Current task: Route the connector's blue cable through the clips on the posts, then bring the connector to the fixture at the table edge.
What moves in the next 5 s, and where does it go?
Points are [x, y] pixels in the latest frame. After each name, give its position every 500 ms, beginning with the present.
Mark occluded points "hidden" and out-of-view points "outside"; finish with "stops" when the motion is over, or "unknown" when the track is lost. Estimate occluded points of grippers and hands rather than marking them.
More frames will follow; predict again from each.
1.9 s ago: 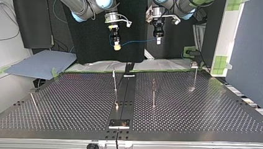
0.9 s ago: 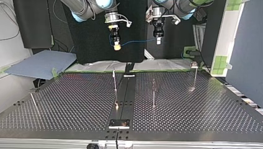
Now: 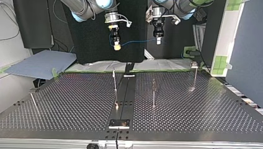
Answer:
yellow connector: [117, 47] [117, 47] [117, 47] [117, 47] [117, 47] [117, 47] [118, 48] [119, 48] [120, 51] [120, 58] [116, 64]
thin blue cable: [137, 41] [137, 41] [137, 41] [137, 41] [137, 41] [137, 41] [137, 42] [138, 42] [141, 44] [142, 51] [143, 57]
robot's left gripper: [158, 43] [158, 43] [158, 43] [158, 43] [158, 43] [159, 41] [159, 41] [159, 41] [162, 40] [167, 46] [170, 55]
robot's right gripper: [118, 47] [118, 47] [118, 47] [118, 47] [118, 47] [117, 47] [117, 47] [120, 48] [120, 49] [121, 57] [116, 64]

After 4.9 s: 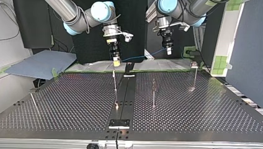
yellow connector: [117, 63] [111, 68] [111, 74] [108, 78] [106, 80] [103, 82] [103, 82] [104, 82] [104, 82] [103, 83] [102, 85]
thin blue cable: [143, 56] [144, 61] [145, 67] [143, 71] [141, 76] [140, 77] [140, 78] [140, 78] [141, 79] stops
robot's left gripper: [169, 53] [173, 62] [175, 68] [175, 72] [171, 79] [171, 82] [170, 87] [172, 88] [172, 87] [173, 90] [172, 92]
robot's right gripper: [117, 63] [112, 67] [111, 73] [110, 77] [107, 79] [104, 80] [103, 81] [104, 81] [105, 81] [104, 82] [103, 84]

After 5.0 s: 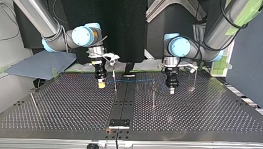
yellow connector: [102, 85] [98, 87] [95, 88] [96, 88] [96, 87] stops
robot's left gripper: [172, 92] [173, 94] [172, 94] [171, 94] [169, 92] [168, 89] [163, 83] [160, 80] [159, 79] [158, 79] [156, 78]
robot's right gripper: [103, 84] [101, 85] [97, 86] [97, 86] [98, 86] stops

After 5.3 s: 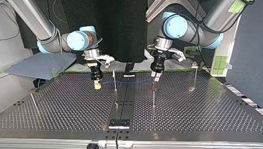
robot's left gripper: [155, 78] [155, 76] [151, 75] [143, 77] [140, 83] [139, 84] [142, 87] [142, 87] [140, 86] [142, 88] [141, 89]

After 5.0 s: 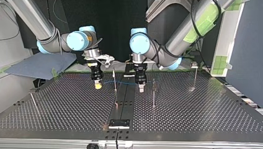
yellow connector: [98, 86] [98, 86] [98, 86] [98, 84] [98, 81] [97, 78] [95, 74] [92, 70] [91, 68] stops
thin blue cable: [136, 84] [136, 84] [136, 81] [135, 77] [134, 73] [133, 68] [131, 64] [130, 62] [129, 60] [129, 61] [128, 62]
robot's left gripper: [141, 89] [140, 88] [138, 85] [135, 81] [133, 75] [132, 71] [130, 68] [128, 64] [128, 63] [127, 63] [127, 65]
robot's right gripper: [99, 84] [99, 84] [99, 84] [100, 82] [99, 80] [98, 76] [97, 71] [93, 67] [91, 67] stops

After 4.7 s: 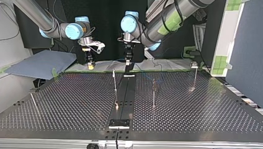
yellow connector: [91, 67] [90, 67] [88, 68] [86, 69] [83, 71] [83, 71] [83, 72] [83, 73] stops
thin blue cable: [129, 61] [127, 63] [126, 64] [125, 65] [125, 66] [125, 67] [125, 70] [125, 73] stops
robot's left gripper: [128, 64] [126, 65] [125, 66] [125, 67] [124, 68] [125, 70] [126, 73] [126, 75] [125, 75] [125, 74] [125, 77]
robot's right gripper: [92, 66] [91, 67] [89, 66] [87, 69] [84, 70] [84, 70] [85, 70] [84, 72] [84, 72] stops

